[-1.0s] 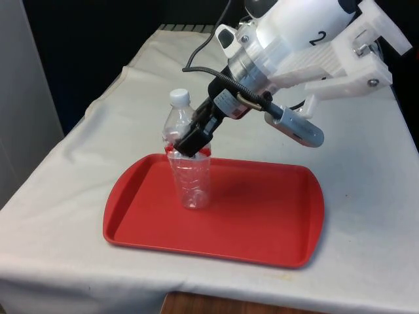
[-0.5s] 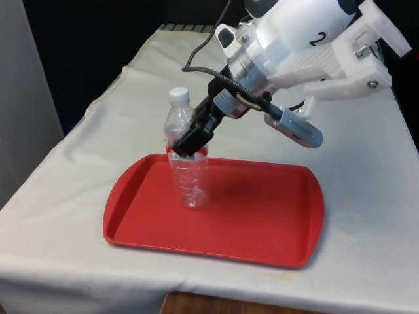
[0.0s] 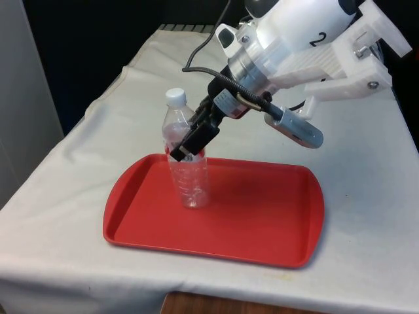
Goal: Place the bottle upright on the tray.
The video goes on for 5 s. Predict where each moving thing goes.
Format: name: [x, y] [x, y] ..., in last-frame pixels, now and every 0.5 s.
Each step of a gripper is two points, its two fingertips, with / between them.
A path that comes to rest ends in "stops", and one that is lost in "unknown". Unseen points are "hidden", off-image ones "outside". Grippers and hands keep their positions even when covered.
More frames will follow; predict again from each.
black robot gripper: [175, 156]/[183, 132] [181, 154]/[189, 130] [188, 149]/[195, 126] [196, 140]/[202, 121] [201, 130]/[207, 116] [201, 120]/[208, 111] [201, 109]/[208, 102] [202, 97]/[209, 93] [205, 88]/[211, 85] [206, 79]/[214, 75] [206, 61]/[215, 57]

